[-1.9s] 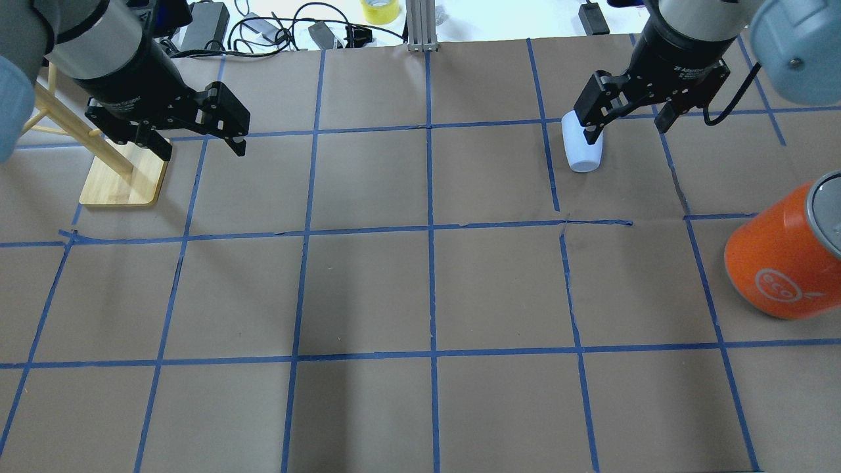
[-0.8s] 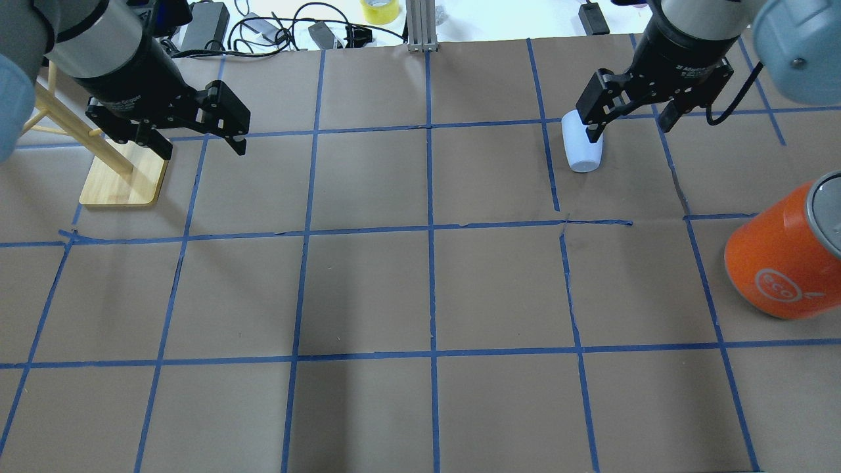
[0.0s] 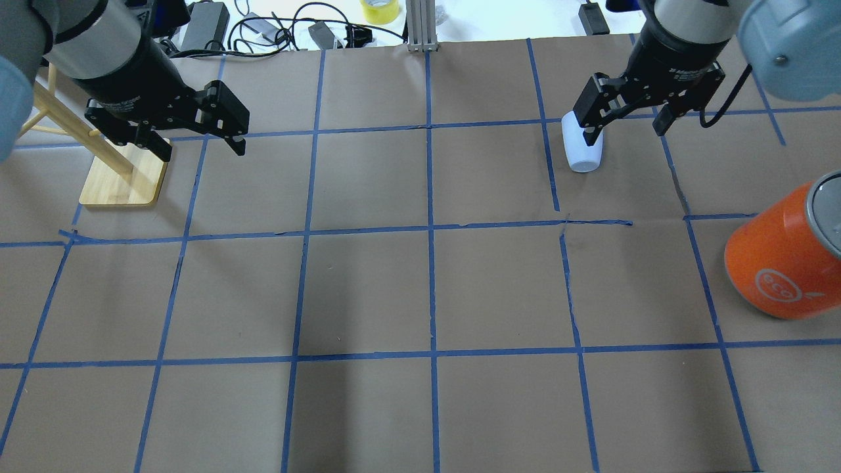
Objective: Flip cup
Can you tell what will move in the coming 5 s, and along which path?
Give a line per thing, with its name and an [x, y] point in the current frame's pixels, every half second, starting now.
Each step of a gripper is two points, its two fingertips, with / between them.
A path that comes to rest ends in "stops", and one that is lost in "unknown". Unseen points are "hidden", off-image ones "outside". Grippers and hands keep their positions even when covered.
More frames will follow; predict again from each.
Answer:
pale blue cup: [582, 141] [582, 141] [582, 141] [582, 141] [582, 141] [582, 141] [576, 138] [566, 133] hidden hidden hidden
robot's right gripper: [591, 138]/[655, 129] [574, 120]/[630, 112] [587, 120]/[639, 118] [577, 124]/[625, 130] [565, 133]/[610, 138] [560, 134]/[603, 138] [564, 125]/[601, 126] [510, 119]/[547, 115] [414, 141]/[446, 121] [373, 179]/[387, 143] [372, 196]/[374, 159]

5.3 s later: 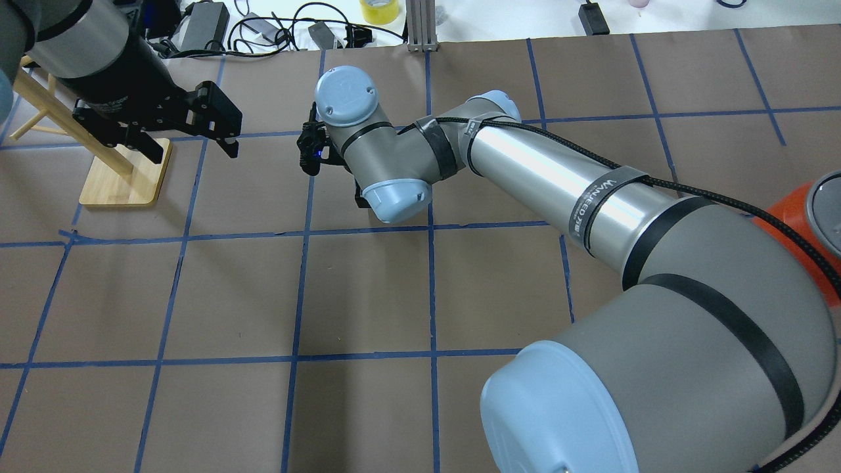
robot's left gripper: [165, 160]/[234, 154] [170, 164]/[237, 158] [171, 165]/[238, 158] [171, 165]/[238, 158] [172, 166]/[239, 159] [176, 167]/[242, 160] [196, 148]/[256, 140] [248, 148]/[294, 136] [297, 183]/[331, 168] [328, 186]/[355, 166] [347, 188]/[360, 177]
robot's right gripper: [367, 200]/[368, 164] [353, 207]/[353, 170] [352, 212]/[351, 176] [353, 214]/[352, 178] [353, 213]/[353, 171] [361, 199]/[367, 156] [427, 160]/[453, 123] [528, 122]/[575, 100] [569, 119]/[630, 101] [581, 131]/[645, 113] [588, 128]/[652, 107]

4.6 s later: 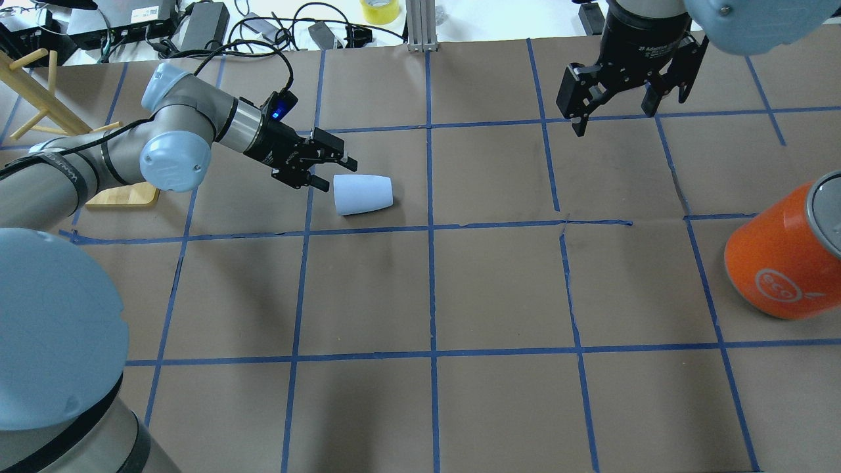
pale blue cup: [363, 194] [362, 189] [348, 167] [303, 161] [257, 156] [244, 154] [251, 154] stops
robot's left gripper: [331, 187]/[357, 167] [349, 185]/[359, 177] [341, 130]/[342, 128] [257, 110]/[259, 110] [236, 138]/[238, 138] [258, 140]/[260, 140] [233, 126]/[265, 127] [214, 90]/[268, 95] [208, 109]/[271, 113] [199, 155]/[266, 152] [199, 132]/[266, 126]
robot's right gripper: [584, 131]/[648, 112] [589, 128]/[652, 107] [589, 128]/[653, 106] [590, 128]/[653, 106] [590, 129]/[654, 107] [592, 131]/[656, 109] [590, 131]/[654, 109] [590, 134]/[654, 112] [590, 146]/[653, 125] stops

